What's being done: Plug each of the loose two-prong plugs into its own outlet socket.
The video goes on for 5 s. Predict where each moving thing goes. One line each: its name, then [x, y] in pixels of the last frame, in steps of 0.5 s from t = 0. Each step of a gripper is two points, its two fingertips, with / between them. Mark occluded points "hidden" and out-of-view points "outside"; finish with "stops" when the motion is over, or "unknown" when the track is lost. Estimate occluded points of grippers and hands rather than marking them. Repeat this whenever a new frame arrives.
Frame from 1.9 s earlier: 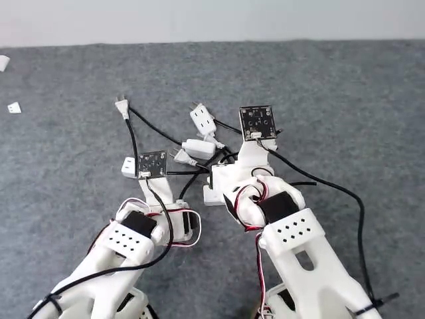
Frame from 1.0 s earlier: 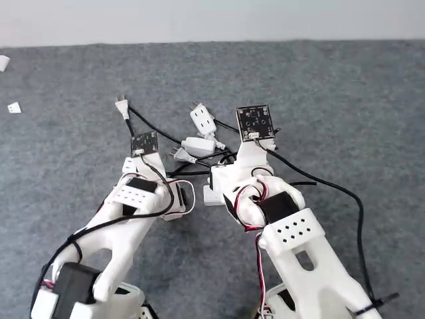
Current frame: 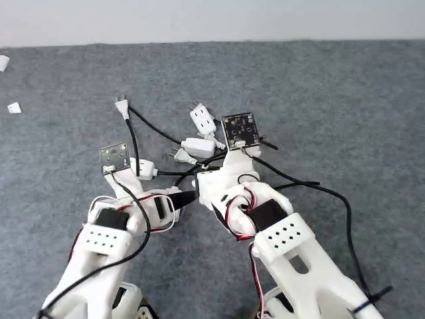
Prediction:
white two-prong plug with black cord: [222, 163] [233, 161] [239, 159] hidden hidden hidden [319, 201] [318, 200] [317, 199] [318, 200] [316, 193]
white outlet socket with black cord: [186, 179] [183, 176] [182, 174] [184, 176] [186, 178] [188, 183] [188, 188] stops
left gripper: [158, 204]/[198, 194] [156, 196]/[183, 197] [157, 192]/[176, 199] [161, 196]/[181, 202] [165, 200]/[185, 205] [167, 207]/[187, 211] [169, 214]/[189, 217] stops
right gripper: [204, 179]/[213, 180] [216, 175]/[226, 178] [235, 180]/[245, 183] [265, 196]/[274, 198] [294, 211]/[304, 212] [304, 216]/[314, 218] [309, 218]/[319, 221] [309, 219]/[319, 221] [307, 217]/[317, 219] [308, 217]/[318, 220] [306, 212]/[316, 215]

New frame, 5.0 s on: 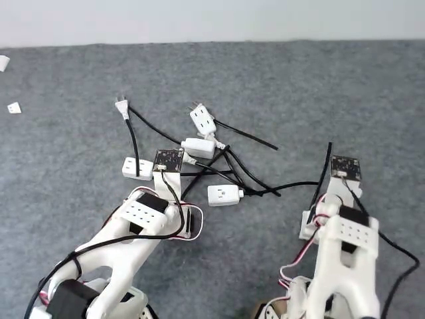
white two-prong plug with black cord: [316, 193] [317, 196] [318, 198] [319, 201] [317, 199] [317, 198] [316, 198] [316, 199] [313, 196] [303, 184] [297, 181]
left gripper: [169, 216]/[191, 219] [169, 216]/[191, 219] [169, 216]/[191, 219] [169, 216]/[191, 219] [169, 216]/[191, 219] [169, 216]/[191, 219] [169, 216]/[191, 219] [169, 216]/[191, 219] [169, 216]/[191, 219] [169, 216]/[193, 220] [167, 216]/[200, 219]
right gripper: [306, 212]/[316, 215] [307, 214]/[317, 217] [307, 216]/[317, 220] [307, 219]/[317, 223] [307, 217]/[317, 221] [307, 217]/[317, 221] [305, 217]/[315, 221] [304, 217]/[314, 221] [301, 215]/[311, 219] [291, 209]/[301, 210] [287, 207]/[297, 207]

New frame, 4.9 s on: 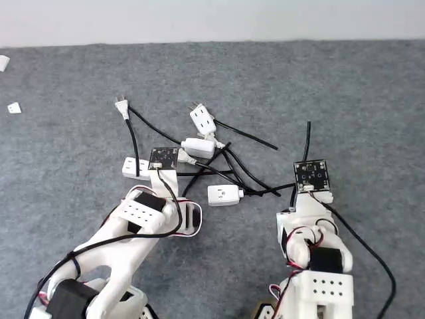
white two-prong plug with black cord: [297, 180] [296, 185] hidden [193, 173] [146, 175] [161, 169] hidden hidden [260, 183] [261, 189] [260, 191]
left gripper: [168, 216]/[199, 219] [163, 215]/[205, 220] [115, 221]/[157, 227] [126, 230]/[159, 247] [136, 229]/[155, 243] [137, 230]/[155, 244] [140, 233]/[156, 246] [139, 234]/[153, 245] [135, 232]/[148, 242] stops
right gripper: [288, 206]/[297, 207] [287, 209]/[297, 209] [271, 215]/[280, 211] [218, 215]/[225, 208] [176, 211]/[181, 203] [178, 202]/[184, 195] [183, 193]/[191, 187] [207, 197]/[216, 192] [242, 209]/[251, 205] [251, 210]/[261, 207] [251, 207]/[266, 206]

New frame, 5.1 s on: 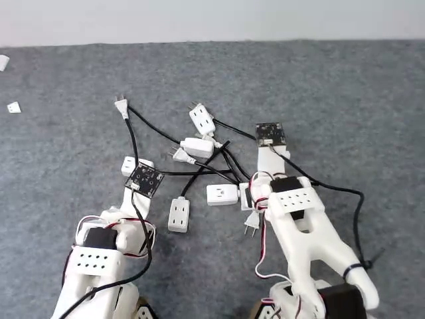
white two-prong plug with black cord: [260, 191] [260, 191] [260, 191] [260, 191] [262, 191] [264, 195] [263, 201] stops
right gripper: [250, 207]/[266, 206] [251, 208]/[267, 207] [252, 210]/[268, 209] [249, 214]/[266, 213] [256, 213]/[268, 212] [262, 215]/[272, 213] [265, 218]/[275, 214] stops

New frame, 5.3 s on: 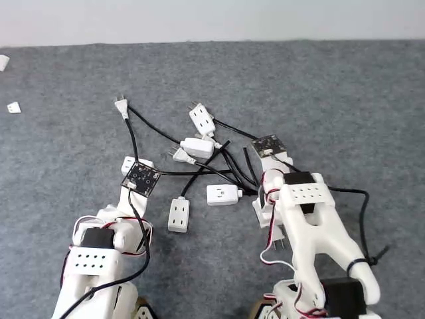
white two-prong plug with black cord: [263, 203] [267, 203] [271, 203] [274, 198] [247, 182] [202, 172] [192, 175] [181, 178] [176, 178] [179, 176] [181, 174]
left gripper: [131, 231]/[145, 241] [131, 231]/[145, 241] [131, 231]/[145, 241] [131, 231]/[145, 241] [131, 231]/[145, 241] [132, 231]/[146, 240] [134, 231]/[148, 240] [135, 231]/[150, 240] [133, 229]/[150, 236] [127, 223]/[145, 229] [120, 218]/[140, 222]
right gripper: [265, 221]/[277, 217] [268, 221]/[279, 218] [271, 221]/[282, 219] [274, 217]/[284, 214] [253, 207]/[263, 202] [215, 203]/[224, 197] [198, 205]/[208, 199] [182, 206]/[191, 200] [173, 206]/[182, 200] [174, 203]/[183, 197] [176, 200]/[184, 195]

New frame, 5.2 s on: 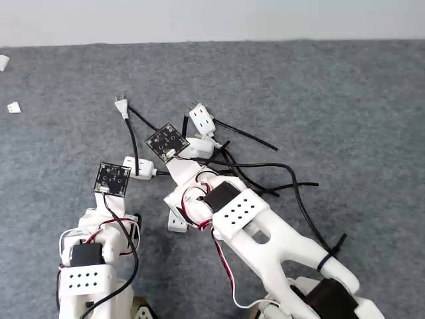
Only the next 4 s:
white two-prong plug with black cord: [183, 173] [179, 178] [176, 184] [176, 184] [179, 180] [182, 176] [256, 133] hidden hidden
white outlet socket with black cord: [189, 189] [189, 190] [189, 192] [190, 192] [191, 193] [192, 193] [258, 169] hidden hidden
white outlet socket with black cord: [169, 172] [169, 172] [169, 172] [169, 172] [169, 172] [169, 172] [190, 160] [262, 173] [279, 177]
white outlet socket with black cord: [222, 146] [222, 146] [222, 146] [222, 146] [222, 146] [222, 146] [229, 141] [302, 145] [318, 147]
white two-prong plug with black cord: [237, 161] [237, 161] [237, 161] [237, 161] [237, 161] [237, 161] [252, 152] [306, 161] [316, 164]
white two-prong plug with black cord: [212, 170] [212, 170] [212, 170] [212, 170] [212, 170] [212, 170] [217, 156] [223, 161] [224, 163]
white outlet socket with black cord: [255, 193] [255, 193] [255, 193] [255, 193] [255, 193] [255, 193] [255, 193] [257, 200] [258, 202]
left gripper: [118, 216]/[138, 219] [118, 216]/[138, 219] [118, 216]/[138, 219] [111, 213]/[132, 215] [100, 209]/[121, 208] [89, 205]/[110, 201] [89, 202]/[109, 198] [90, 201]/[110, 198] [102, 208]/[123, 206]
right gripper: [176, 199]/[185, 193] [174, 205]/[183, 199] [173, 210]/[181, 204] [173, 212]/[182, 206] [174, 211]/[184, 206] [176, 210]/[186, 205] [249, 174]/[259, 172] [370, 199]/[379, 205] outside

